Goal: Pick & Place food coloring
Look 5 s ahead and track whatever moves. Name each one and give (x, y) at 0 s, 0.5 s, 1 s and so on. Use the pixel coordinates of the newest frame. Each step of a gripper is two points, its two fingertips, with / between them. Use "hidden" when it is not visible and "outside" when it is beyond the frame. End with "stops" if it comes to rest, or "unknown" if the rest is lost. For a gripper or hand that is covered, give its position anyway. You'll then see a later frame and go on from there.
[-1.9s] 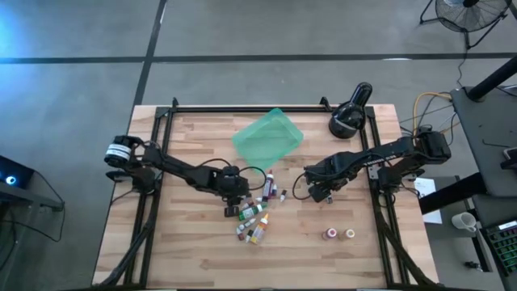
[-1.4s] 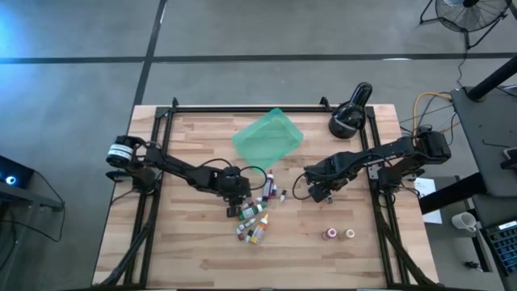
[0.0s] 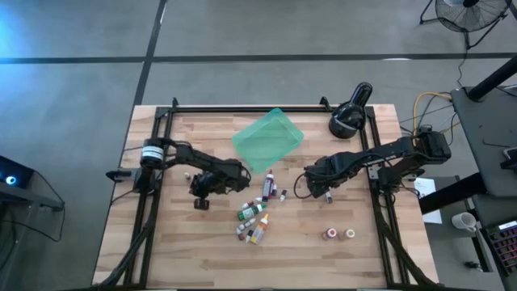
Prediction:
small white-capped food coloring bottle: (192, 183) (191, 192) (193, 193) (200, 192) (205, 191) stops
robot's left gripper: (189, 190)/(189, 191) (189, 192)/(188, 194) (190, 190)/(190, 192) (198, 190)/(198, 193) (202, 187)/(201, 193) (205, 183)/(204, 190) (220, 181)/(220, 189) (220, 172)/(221, 180) (239, 165)/(243, 172) (245, 174)/(249, 181) (248, 176)/(253, 182)
robot's right gripper: (325, 186)/(332, 182) (325, 185)/(332, 181) (325, 186)/(332, 182) (325, 187)/(332, 183) (325, 187)/(332, 182) (325, 187)/(332, 182) (324, 187)/(331, 182) (313, 188)/(317, 181) (307, 197)/(312, 191) (307, 206)/(311, 199) (302, 200)/(304, 192)

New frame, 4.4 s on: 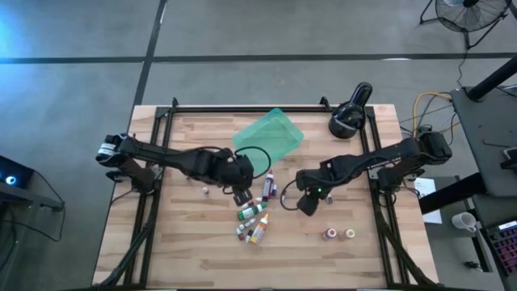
robot's right gripper: (306, 205)/(310, 199) (304, 203)/(307, 195) (297, 196)/(299, 187) (318, 188)/(324, 182) (330, 193)/(337, 189) (326, 195)/(334, 192) (324, 194)/(332, 191) (325, 195)/(331, 193) (327, 195)/(329, 194) (324, 192)/(325, 192) (314, 166)/(316, 165)

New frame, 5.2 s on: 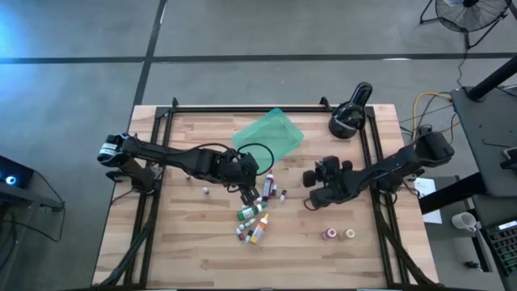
robot's right gripper: (317, 163)/(319, 162) (317, 165)/(319, 165) (316, 165)/(318, 165) (315, 169)/(317, 169) (317, 167)/(318, 167) (311, 163)/(318, 164) (311, 167)/(321, 169) (316, 166)/(322, 168) (319, 164)/(322, 164) (318, 170)/(319, 167) (325, 169)/(324, 165)

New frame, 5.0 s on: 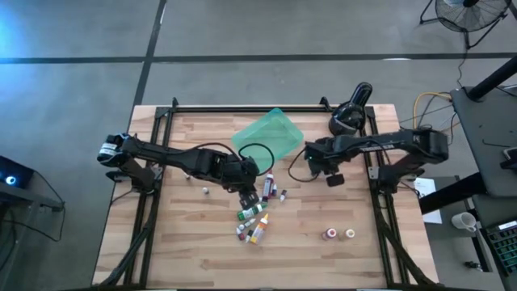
small dark green food coloring bottle: (317, 171) (317, 171) hidden hidden hidden (363, 196) (362, 203) (357, 206) (355, 208) stops
robot's right gripper: (325, 169)/(324, 165) (322, 170)/(318, 163) (320, 173)/(317, 168) (322, 169)/(320, 166) (358, 188)/(358, 186) (364, 204)/(366, 202) (363, 206)/(365, 204) (358, 206)/(362, 202) (360, 203)/(363, 198) (351, 205)/(356, 200) (348, 207)/(354, 204)

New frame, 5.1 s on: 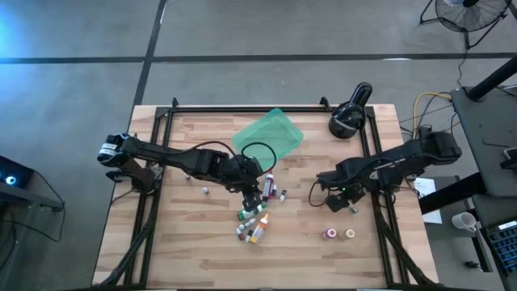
small dark green food coloring bottle: (352, 209) (354, 208) (356, 208) (356, 209) (358, 212) (349, 207) (338, 200) (337, 199) stops
robot's right gripper: (347, 208)/(352, 204) (350, 206)/(355, 202) (352, 209)/(357, 205) (351, 208)/(354, 205) (355, 211)/(357, 209) (352, 208)/(353, 207) (311, 181)/(311, 181) (329, 195)/(334, 191) (332, 200)/(338, 194) (332, 199)/(335, 197) (329, 199)/(332, 197)

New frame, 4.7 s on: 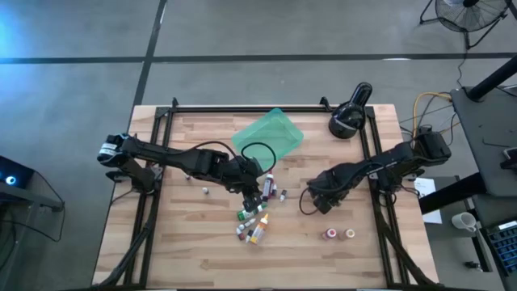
robot's right gripper: (333, 201)/(335, 199) (315, 193)/(316, 193) (325, 201)/(329, 198) (327, 203)/(332, 198) (332, 200)/(337, 195) (334, 206)/(339, 203) (333, 206)/(339, 203) (332, 205)/(336, 202) (333, 204)/(336, 202) (326, 194)/(328, 192) (305, 173)/(307, 172)

